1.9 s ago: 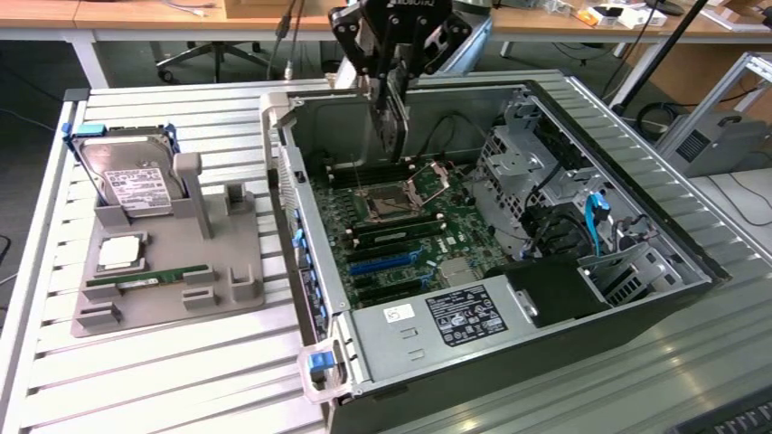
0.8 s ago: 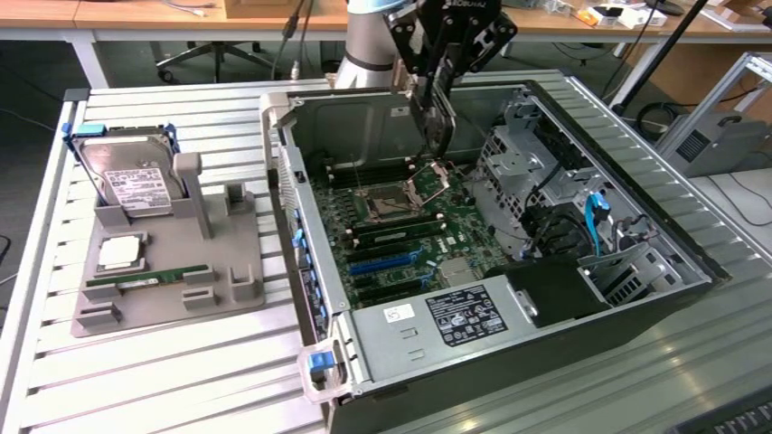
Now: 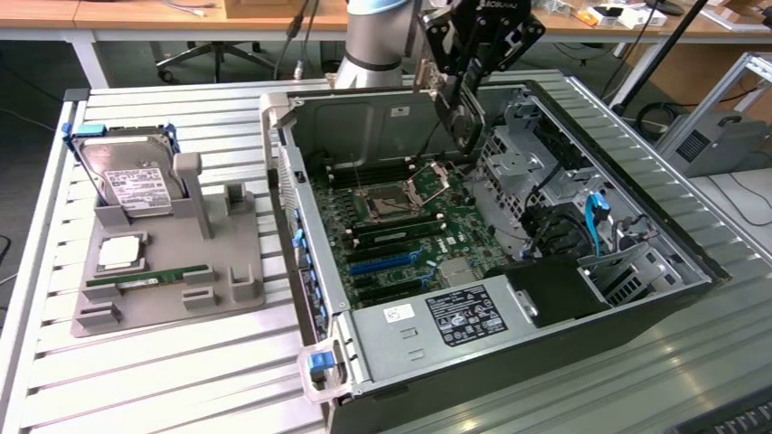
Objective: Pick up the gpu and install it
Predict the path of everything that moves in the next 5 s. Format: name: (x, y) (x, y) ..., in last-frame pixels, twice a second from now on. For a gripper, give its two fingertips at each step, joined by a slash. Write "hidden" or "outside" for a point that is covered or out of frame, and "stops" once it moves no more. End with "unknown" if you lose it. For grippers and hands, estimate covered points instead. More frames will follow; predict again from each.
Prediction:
graphics card: (455, 104) (470, 102) (486, 101) (498, 100) (502, 103) (506, 107) (510, 113) (516, 116) stops
gripper: (467, 95)/(453, 96) (487, 93)/(474, 94) (503, 92)/(490, 93) (510, 92)/(498, 92) (513, 94)/(501, 95) (518, 100)/(506, 101) (524, 107)/(512, 108) (531, 114)/(518, 115) stops

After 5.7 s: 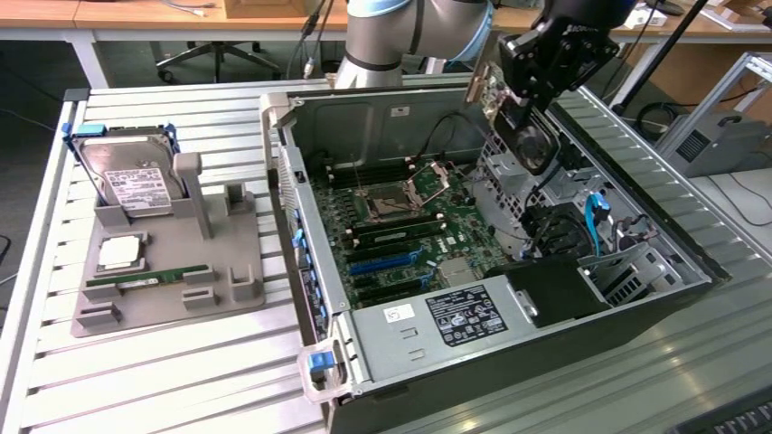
graphics card: (517, 118) (515, 118) (513, 118) (510, 119) (507, 121) (505, 123) (502, 124) (500, 126) (498, 129) stops
gripper: (531, 114)/(519, 116) (529, 114)/(518, 117) (527, 114)/(518, 118) (526, 114)/(518, 119) (525, 115)/(518, 121) (523, 115)/(518, 122) (522, 117)/(518, 124) (521, 118)/(519, 126) (520, 120)/(520, 128) stops

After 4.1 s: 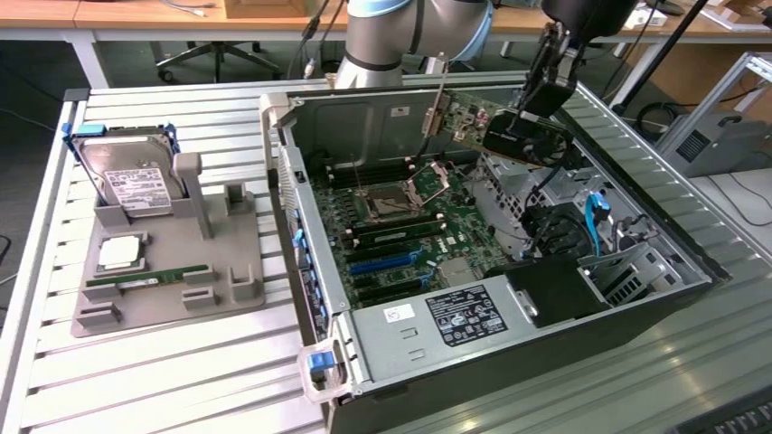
graphics card: (498, 129) (497, 131) (497, 133) (496, 135) (496, 138) (496, 141) (497, 144) (498, 146) (499, 149) (502, 152) (505, 155)
gripper: (520, 120)/(520, 129) (519, 122)/(520, 131) (518, 124)/(521, 133) (518, 126)/(521, 135) (518, 127)/(522, 137) (517, 129)/(523, 138) (518, 131)/(525, 140) (519, 133)/(527, 142) (520, 136)/(528, 144) (521, 138)/(531, 146) (523, 140)/(534, 148)

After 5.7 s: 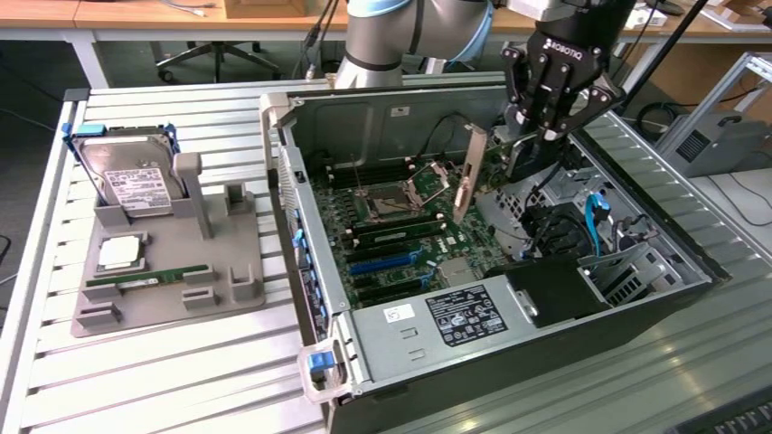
graphics card: (509, 158) (510, 159) (510, 159) (510, 159) (509, 159) (507, 158) (505, 158) (503, 157) (500, 156) (497, 154) (493, 153)
gripper: (526, 142)/(538, 150) (526, 143)/(538, 150) (527, 143)/(539, 150) (527, 143)/(539, 150) (527, 143)/(539, 150) (526, 143)/(538, 151) (525, 144)/(536, 152) (520, 142)/(531, 150) (516, 139)/(526, 148) stops

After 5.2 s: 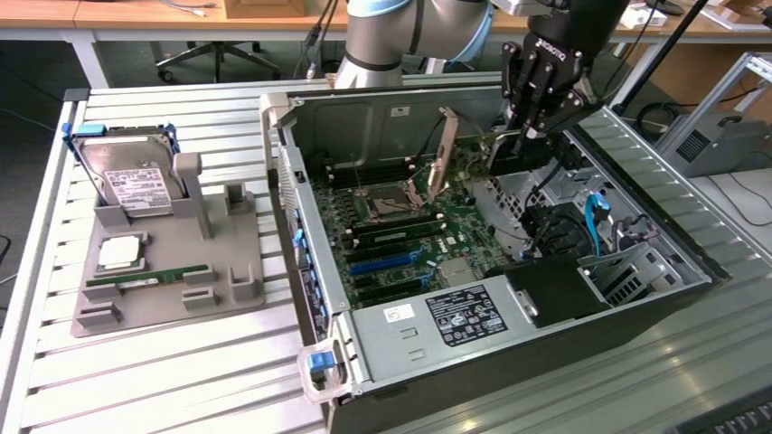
graphics card: (492, 152) (487, 153) (481, 154) (476, 154) (474, 155) (473, 156) (471, 156) (469, 158) (466, 159) (462, 160) (456, 162)
gripper: (513, 138)/(521, 147) (509, 138)/(516, 147) (503, 138)/(510, 147) (498, 137)/(505, 146) (498, 137)/(505, 147) (494, 137)/(501, 146) (492, 140)/(499, 149) (490, 142)/(496, 152) (487, 143)/(493, 153) (482, 145)/(488, 154) (479, 146)/(485, 155)

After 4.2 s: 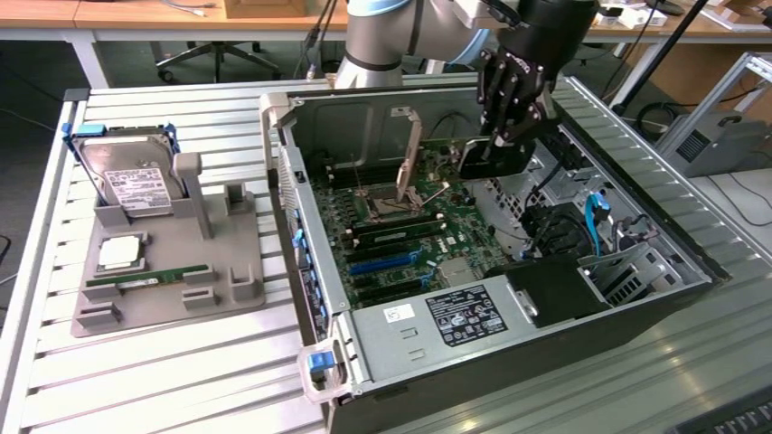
graphics card: (464, 159) (460, 160) (452, 166) (442, 175) (439, 178) (437, 182) stops
gripper: (485, 144)/(491, 154) (481, 145)/(487, 155) (476, 147)/(482, 157) (462, 160)/(467, 170) (457, 166)/(462, 176) stops

